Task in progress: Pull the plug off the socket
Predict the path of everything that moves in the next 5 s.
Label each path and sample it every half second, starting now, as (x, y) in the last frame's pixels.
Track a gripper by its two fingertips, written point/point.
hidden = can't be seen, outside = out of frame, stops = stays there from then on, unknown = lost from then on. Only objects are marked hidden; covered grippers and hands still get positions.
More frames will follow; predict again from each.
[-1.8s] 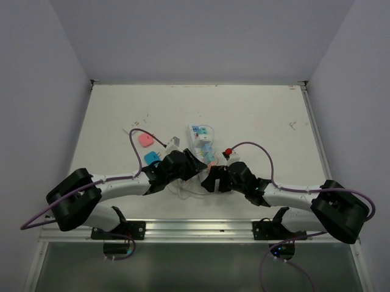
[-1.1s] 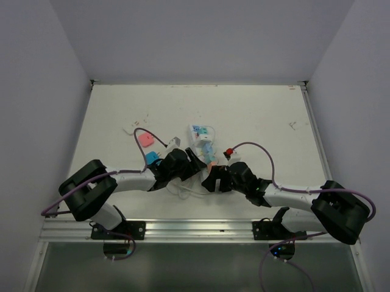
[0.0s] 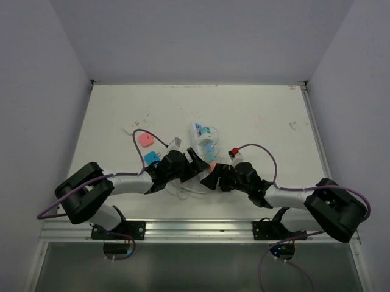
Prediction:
white power strip: (202, 153) (202, 153) (202, 153) (202, 153) (202, 153) (201, 154) (201, 155) (196, 156) stops
orange charger plug: (212, 166) (212, 166) (212, 166) (212, 166) (212, 165) (211, 167) (208, 170) (203, 172) (201, 172) (201, 171) (207, 170)
mint green charger plug: (210, 157) (210, 157) (210, 157) (210, 157) (211, 156) (210, 158) (208, 160) (203, 162) stops
light blue charger plug: (208, 148) (208, 148) (208, 148) (208, 148) (210, 147) (208, 149) (208, 151) (203, 153) stops
robot's left gripper: (197, 173)/(209, 166) (197, 174)/(209, 168) (196, 179)/(207, 174) (199, 172)/(208, 167) (201, 170)/(206, 168) (200, 171)/(205, 169) (196, 172)/(201, 170) (191, 172)/(196, 170) (188, 172)/(194, 170) stops
robot's right gripper: (202, 181)/(214, 182) (202, 182)/(214, 182) (202, 182)/(213, 182) (201, 181)/(213, 182) (201, 181)/(213, 181) (201, 182)/(213, 183) (201, 177)/(215, 176) (206, 172)/(215, 173) (198, 172)/(205, 173) (199, 172)/(203, 173) (207, 170)/(210, 171)

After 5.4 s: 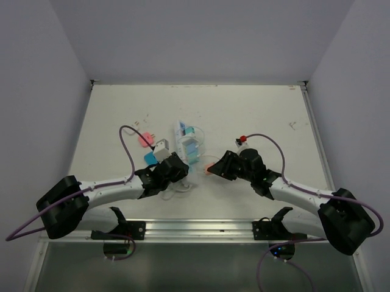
white power strip: (185, 153) (183, 153) (186, 154) (191, 154) (192, 154) (192, 154) (193, 155) (193, 155) (192, 155) (194, 155) (197, 157)
orange charger plug: (210, 169) (235, 155) (231, 175) (222, 189) (219, 192) (219, 192) (219, 191) (219, 190) stops
mint green charger plug: (193, 158) (191, 158) (193, 159) (197, 160) (199, 160) (199, 160) (200, 161) (200, 161) (200, 161) (202, 161) (206, 163)
light blue charger plug: (191, 149) (189, 148) (192, 150) (197, 150) (199, 150) (199, 151) (200, 151) (200, 151) (199, 151) (200, 151) (204, 153)
white charger plug: (190, 139) (186, 139) (191, 140) (197, 141) (199, 141) (199, 141) (200, 141) (199, 141) (197, 141) (197, 141) (202, 142)
teal adapter plug: (190, 131) (187, 130) (193, 132) (199, 133) (202, 133) (202, 134) (202, 134) (202, 134) (200, 133) (198, 133) (203, 134)
robot's left gripper: (181, 169)/(186, 166) (179, 169)/(184, 166) (179, 168)/(185, 167) (185, 168)/(191, 167) (186, 168)/(192, 167) (187, 169)/(192, 168) (187, 169)/(192, 168) (187, 169)/(193, 168) (187, 170)/(192, 168) (188, 172)/(193, 169) (190, 174)/(196, 171)
robot's right gripper: (209, 169)/(213, 170) (234, 155)/(238, 157) (231, 173)/(236, 174) (220, 181)/(233, 184) (220, 161)/(226, 162) (206, 160)/(212, 161) (199, 164)/(208, 167) (196, 162)/(204, 165) (196, 161)/(201, 163) (198, 161)/(202, 163) (201, 163)/(206, 164)

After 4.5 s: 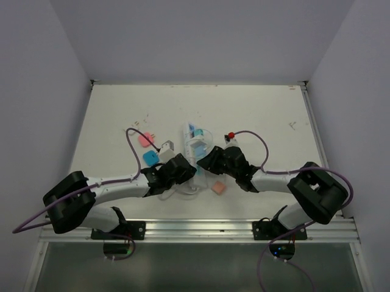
mint green charger plug: (202, 161) (206, 163) (207, 157) (216, 161) (220, 174) (219, 173) (219, 173) (219, 173) (219, 173) (219, 173) hidden
light blue charger plug: (200, 151) (204, 153) (190, 150) (188, 151) (192, 150) (192, 150) (192, 150) (193, 151) stops
white charger plug: (197, 141) (202, 142) (186, 141) (184, 141) (188, 141) stops
teal adapter plug: (198, 133) (203, 134) (186, 133) (186, 132) (190, 133) stops
robot's left gripper: (188, 172)/(193, 169) (191, 174)/(196, 171) (182, 174)/(187, 170) (179, 174)/(182, 172) (172, 176)/(182, 173) (164, 159)/(176, 156) (178, 150)/(183, 150) (178, 169)/(183, 169) (185, 177)/(190, 176) (186, 180)/(191, 180) (187, 185)/(193, 185)
robot's right gripper: (198, 161)/(202, 163) (202, 163)/(206, 164) (204, 158)/(207, 159) (213, 163)/(217, 165) (218, 171)/(228, 172) (209, 155)/(220, 153) (205, 154)/(215, 153) (204, 159)/(213, 158) (200, 162)/(211, 161) (195, 175)/(210, 173) (196, 180)/(214, 176)

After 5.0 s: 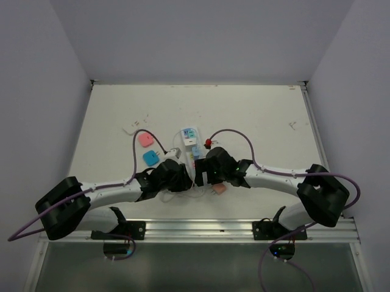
white power strip: (196, 157) (195, 157) (194, 157) (194, 157) (190, 156) (188, 156) (187, 156) (186, 156) (186, 157) (184, 158) (184, 160)
robot's left gripper: (187, 185)/(193, 184) (182, 187)/(190, 185) (179, 185)/(189, 183) (172, 179)/(186, 176) (175, 161)/(186, 157) (179, 160)/(190, 156) (183, 163)/(193, 159) (185, 163)/(192, 160) (182, 165)/(188, 162) (178, 167)/(185, 165) (178, 169)/(185, 167)
robot's right gripper: (196, 181)/(213, 177) (192, 181)/(210, 175) (193, 181)/(209, 176) (195, 181)/(210, 178) (190, 175)/(202, 175) (188, 175)/(200, 175) (188, 175)/(200, 175) (189, 175)/(201, 176) (192, 179)/(206, 178) (196, 159)/(208, 160) (190, 158)/(198, 160)

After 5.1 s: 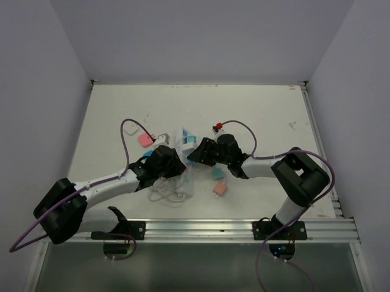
white power strip: (184, 161) (185, 162) (185, 162) (176, 157) (174, 157) (173, 157) (174, 157) (177, 157) (180, 158) stops
light blue charger plug: (191, 158) (191, 158) (192, 159) (197, 158) (214, 160) (227, 163) (228, 173) stops
white charger plug: (188, 148) (188, 148) (189, 148) (180, 142) (179, 143) (179, 144) (182, 144) (185, 145) (188, 145) stops
teal adapter plug: (191, 140) (191, 141) (192, 141) (178, 134) (178, 135) (179, 136) (183, 136) (187, 136) (190, 137) stops
robot's left gripper: (179, 169)/(185, 167) (177, 169)/(183, 168) (177, 170)/(184, 168) (170, 164)/(176, 161) (169, 165)/(175, 162) (169, 165)/(175, 163) (172, 164)/(178, 163) (175, 165)/(181, 163) stops
robot's right gripper: (188, 157)/(194, 159) (188, 158)/(192, 159) (190, 158)/(193, 159) (192, 155)/(196, 157) (216, 151)/(221, 152) (227, 163)/(231, 164) (223, 171)/(239, 173) (211, 147)/(227, 149) (191, 132)/(206, 138) (184, 141)/(199, 147) (184, 144)/(194, 149)

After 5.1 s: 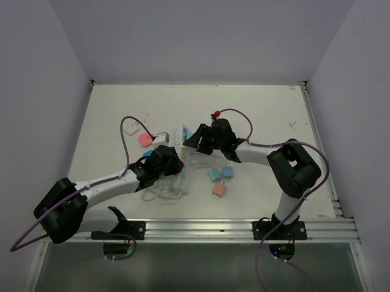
white power strip: (181, 158) (183, 160) (187, 162) (182, 161) (172, 159) (177, 159) (181, 159) (183, 159) stops
white charger plug: (190, 146) (191, 148) (196, 150) (201, 150) (215, 148) (227, 156) (235, 162) stops
teal adapter plug: (191, 137) (193, 139) (196, 141) (188, 140) (176, 136) (184, 138) (190, 139) (192, 139) (193, 140) (194, 141) (198, 141)
robot's left gripper: (176, 166)/(183, 164) (176, 168)/(182, 166) (179, 170)/(185, 168) (171, 166)/(176, 163) (168, 166)/(174, 163) (175, 166)/(181, 165) (177, 167)/(183, 165) (178, 167)/(184, 165) (180, 167)/(186, 166) (180, 167)/(186, 166) (180, 171)/(185, 169)
robot's right gripper: (185, 144)/(193, 148) (187, 146)/(195, 150) (191, 148)/(199, 152) (194, 143)/(201, 147) (212, 145)/(222, 147) (231, 152)/(243, 153) (226, 158)/(243, 160) (209, 146)/(227, 147) (190, 139)/(204, 143) (191, 140)/(195, 141) (194, 142)/(197, 144)

